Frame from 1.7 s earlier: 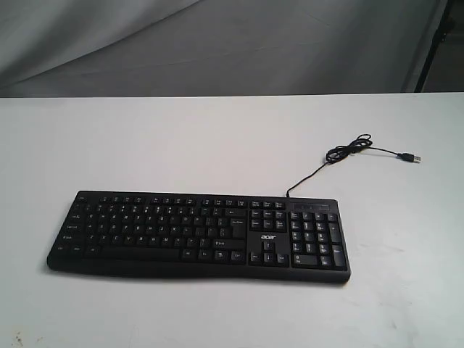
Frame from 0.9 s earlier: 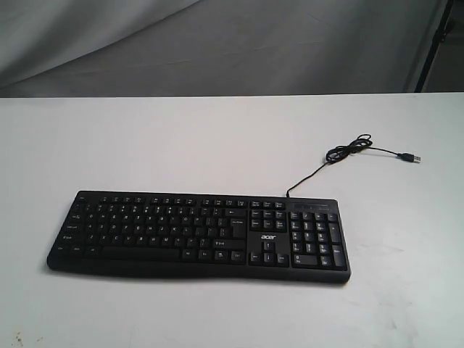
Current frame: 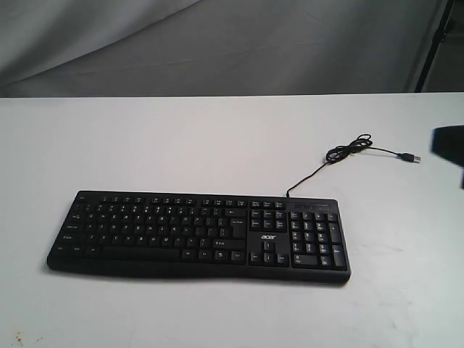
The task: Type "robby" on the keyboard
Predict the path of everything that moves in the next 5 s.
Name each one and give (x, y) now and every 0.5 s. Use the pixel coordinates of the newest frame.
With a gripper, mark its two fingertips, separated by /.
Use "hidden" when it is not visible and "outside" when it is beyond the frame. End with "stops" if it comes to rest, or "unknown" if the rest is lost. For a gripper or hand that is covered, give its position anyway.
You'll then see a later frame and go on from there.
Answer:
robot's right gripper: (435, 139)/(435, 139) (191, 157)/(191, 157) (93, 185)/(93, 185) (104, 196)/(104, 196) (115, 206)/(115, 206) (118, 205)/(118, 205) (118, 204)/(118, 204) (118, 214)/(118, 214) (150, 182)/(150, 182) (187, 205)/(187, 205) (179, 209)/(179, 209)

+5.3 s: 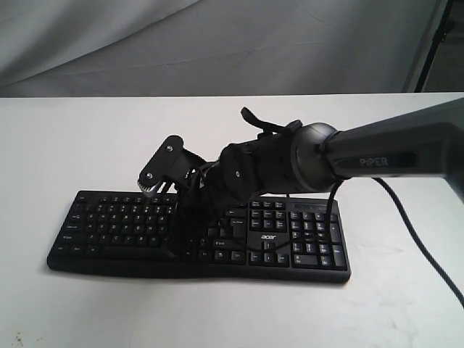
robot's right gripper: (179, 210)/(179, 210) (181, 215)/(181, 215) (136, 201)/(136, 201) (130, 227)/(130, 227) (133, 232)/(133, 232) (135, 236)/(135, 236) (136, 236)/(136, 236) (136, 188)/(136, 188) (143, 199)/(143, 199) (146, 205)/(146, 205) (147, 211)/(147, 211)

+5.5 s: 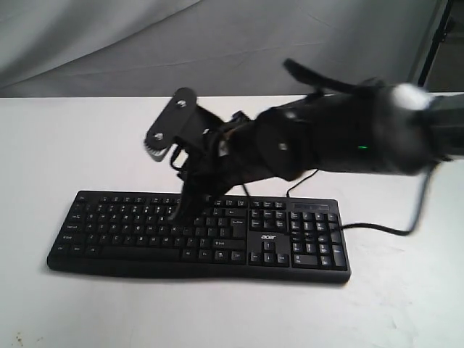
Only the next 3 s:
robot's right gripper: (185, 172)/(185, 172) (327, 186)/(327, 186) (393, 146)/(393, 146) outside outside outside outside

